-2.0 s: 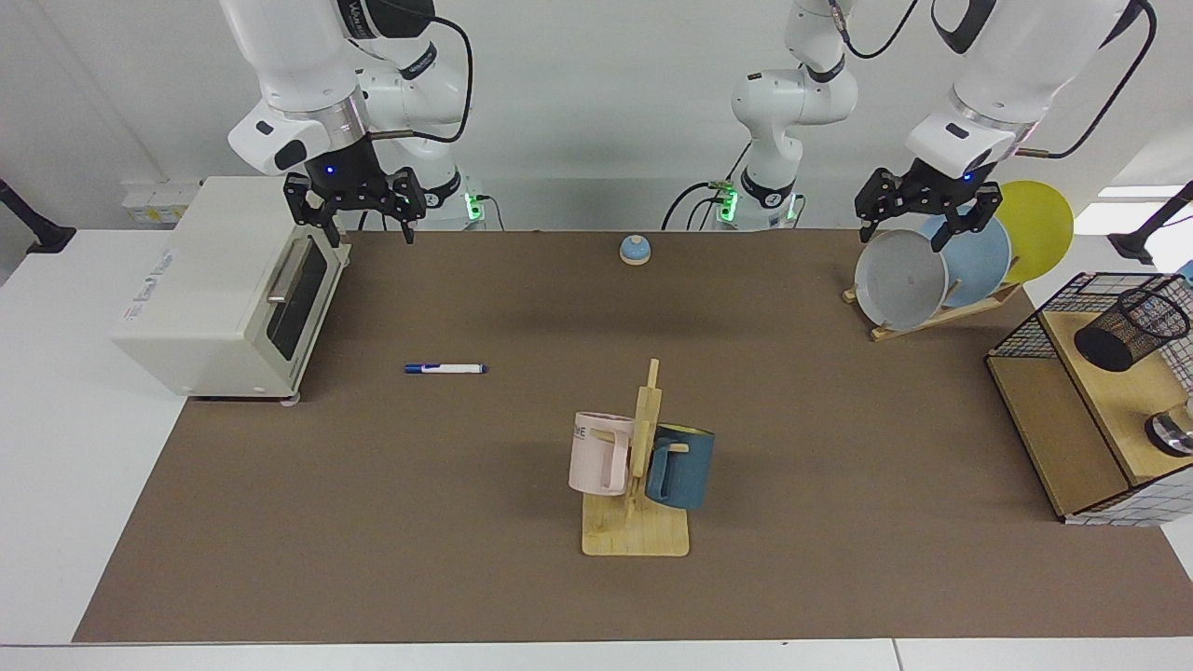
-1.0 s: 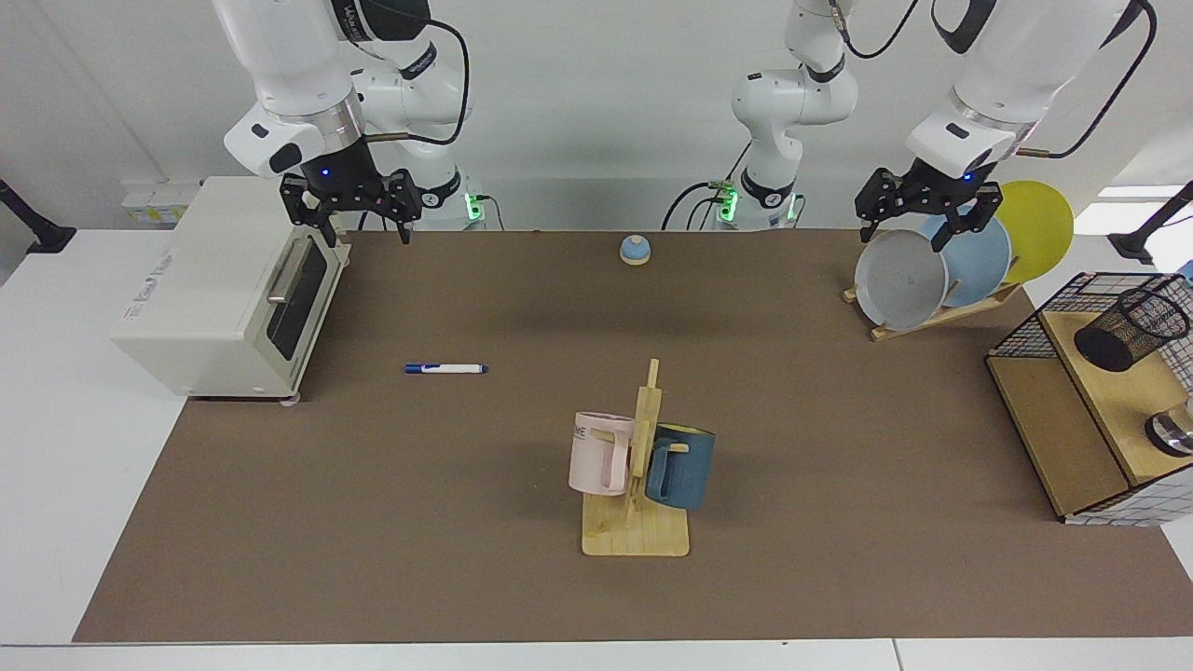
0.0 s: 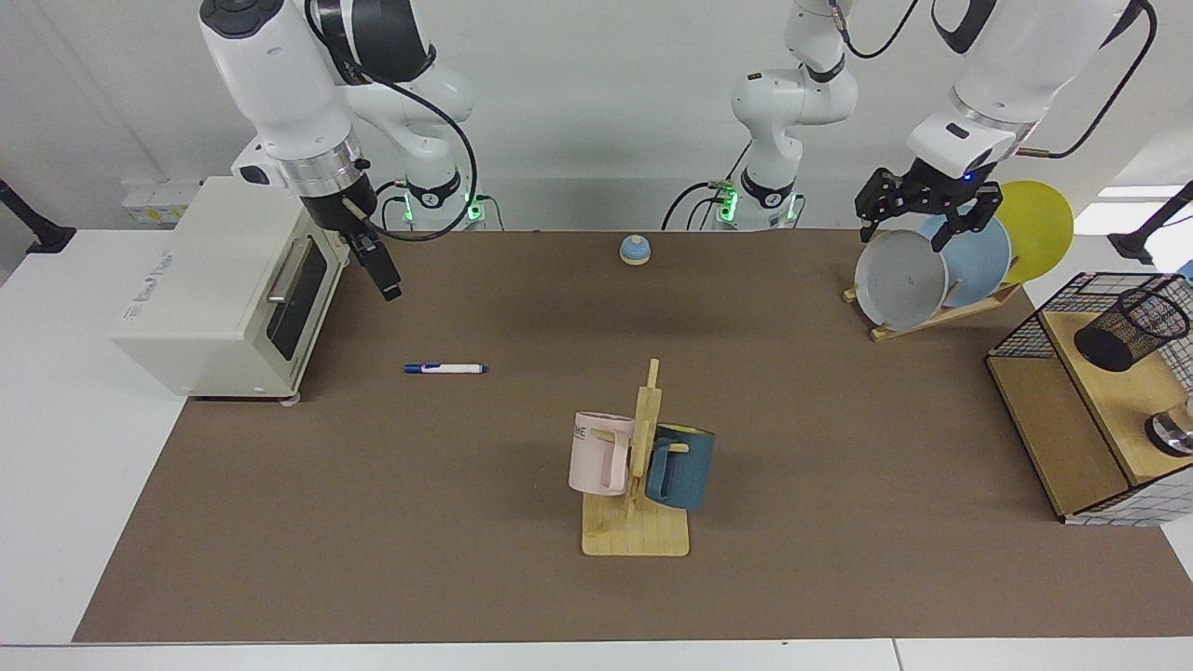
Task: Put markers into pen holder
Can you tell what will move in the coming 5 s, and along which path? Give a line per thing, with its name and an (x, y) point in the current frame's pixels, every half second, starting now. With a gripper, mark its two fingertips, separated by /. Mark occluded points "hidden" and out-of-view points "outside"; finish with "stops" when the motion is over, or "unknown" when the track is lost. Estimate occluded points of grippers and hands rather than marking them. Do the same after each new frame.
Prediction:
robot's left gripper: (866, 239)/(933, 247) (863, 238)/(931, 247) (863, 238)/(930, 247) (861, 238)/(928, 247) (856, 240)/(924, 251) (857, 251)/(924, 269) (852, 254)/(917, 273) stops
robot's right gripper: (368, 257)/(394, 296) (391, 268)/(397, 315) (423, 314)/(426, 359) (431, 317)/(436, 362) (434, 334)/(437, 379) (432, 356)/(431, 398) (433, 352)/(430, 392) (435, 352)/(433, 391) (439, 365)/(438, 387) (440, 374)/(440, 380) (441, 363)/(441, 370)

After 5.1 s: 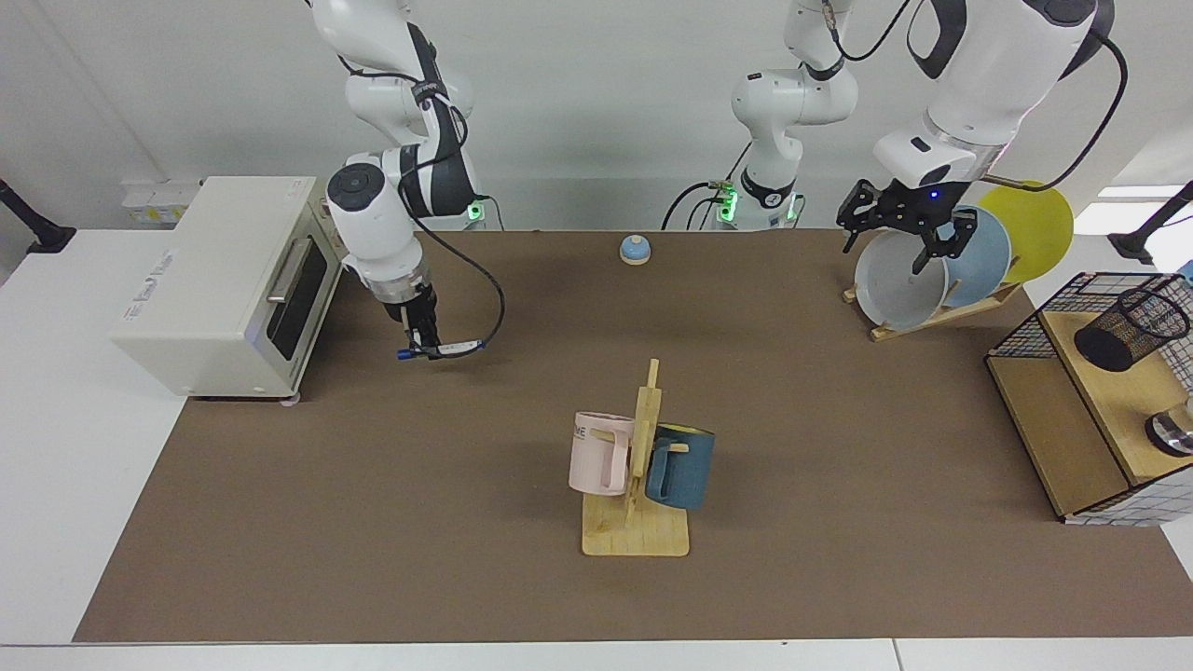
white marker with blue cap: (440, 349) (457, 281) (521, 220) (568, 204) (573, 205) (574, 205) (574, 205) (574, 207) (575, 212) (577, 217) (592, 225)
robot's left gripper: (848, 251)/(913, 270) (831, 243)/(896, 264) (765, 229)/(822, 258) (683, 192)/(718, 232) (638, 163)/(663, 203) (596, 178)/(617, 220) (588, 183)/(607, 223) (589, 199)/(598, 217) (591, 204)/(595, 213) (596, 208)/(600, 217) (607, 213)/(612, 222)
robot's right gripper: (437, 351)/(437, 358) (433, 275)/(433, 283) (524, 218)/(525, 225) (560, 207)/(561, 214) (566, 208)/(568, 214) (568, 207)/(569, 214) (568, 207)/(569, 214) (568, 208)/(569, 214) (567, 209)/(570, 221) (525, 199)/(552, 231) (441, 229)/(494, 241)

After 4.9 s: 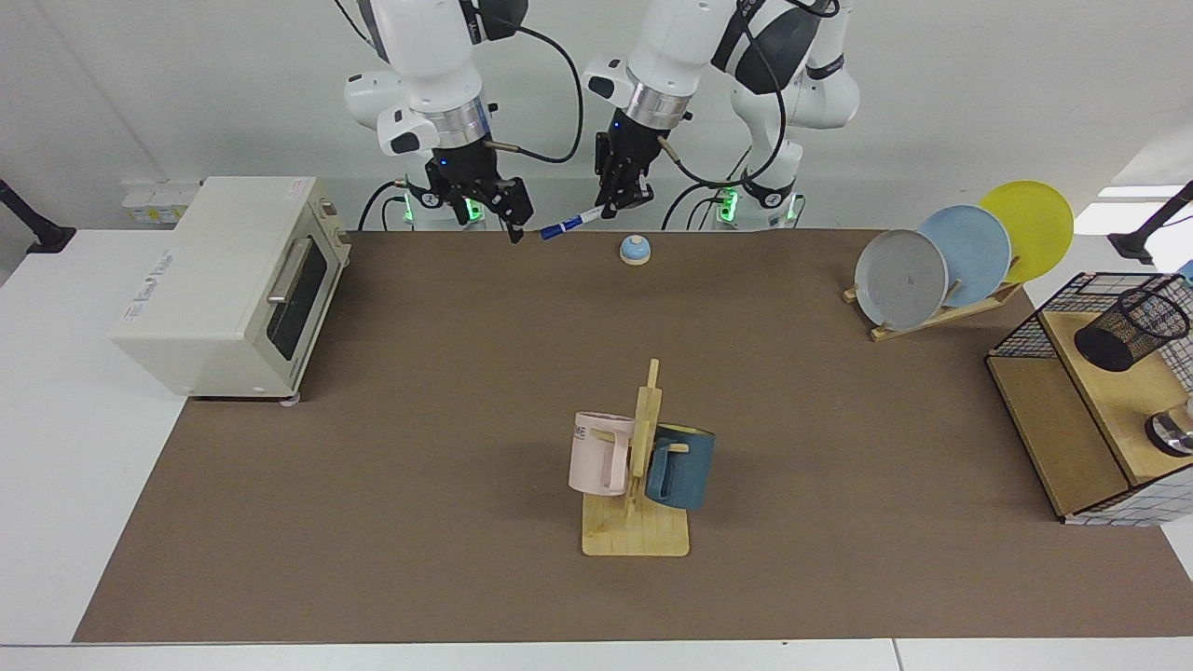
white marker with blue cap: (582, 218) (632, 250) (707, 262) (848, 251) (1001, 233) (1112, 248) (1171, 280) (1189, 295) (1187, 320) (1183, 327) (1178, 330)
robot's left gripper: (601, 210)/(606, 218) (652, 237)/(659, 245) (722, 242)/(730, 249) (866, 222)/(877, 226) (1034, 195)/(1046, 201) (1166, 210)/(1177, 219) outside outside outside outside outside
robot's right gripper: (462, 224)/(512, 239) (402, 239)/(462, 244) (365, 244)/(431, 246) (369, 246)/(436, 245) (372, 245)/(438, 244) (376, 242)/(441, 246) (370, 234)/(435, 240) stops

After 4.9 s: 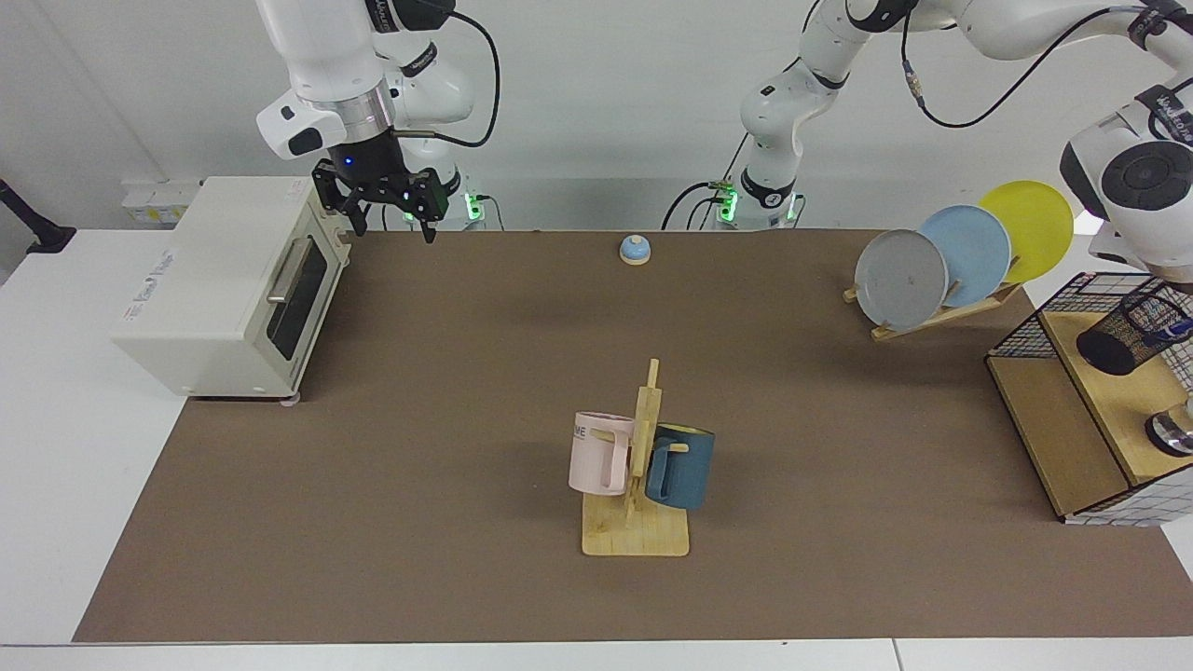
white marker with blue cap: (1180, 330) (1169, 330) (1155, 333) stops
robot's left gripper: outside outside outside (1184, 303)/(1191, 318) (1178, 290)/outside (1184, 279)/outside (1162, 236)/outside (1068, 225)/(1134, 259) (953, 235)/(1023, 257) (914, 236)/(983, 251) (915, 234)/(984, 248)

